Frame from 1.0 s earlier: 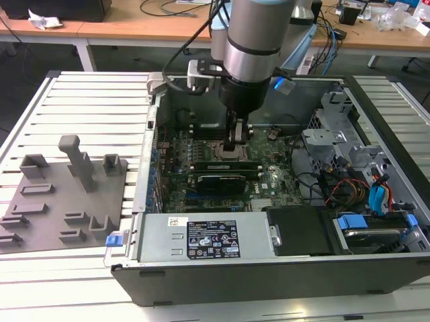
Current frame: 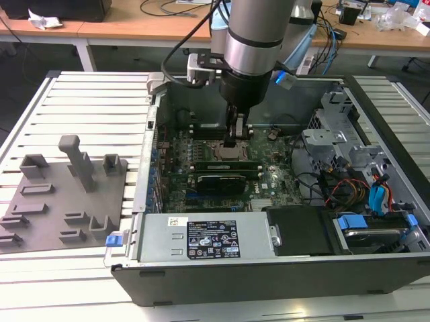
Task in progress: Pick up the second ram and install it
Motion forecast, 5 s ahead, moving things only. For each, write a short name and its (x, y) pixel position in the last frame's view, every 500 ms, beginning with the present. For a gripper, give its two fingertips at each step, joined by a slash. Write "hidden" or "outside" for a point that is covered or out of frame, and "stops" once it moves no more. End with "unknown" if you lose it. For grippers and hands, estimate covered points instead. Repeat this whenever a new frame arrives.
gripper: (223, 156)/(223, 156) (232, 157)/(232, 157) (246, 160)/(246, 161) (250, 167)/(250, 167) (249, 170)/(249, 170) (248, 166)/(248, 166) (236, 168)/(236, 168) (225, 170)/(225, 170) (210, 172)/(210, 173) (204, 174)/(204, 174) (205, 174)/(205, 175)

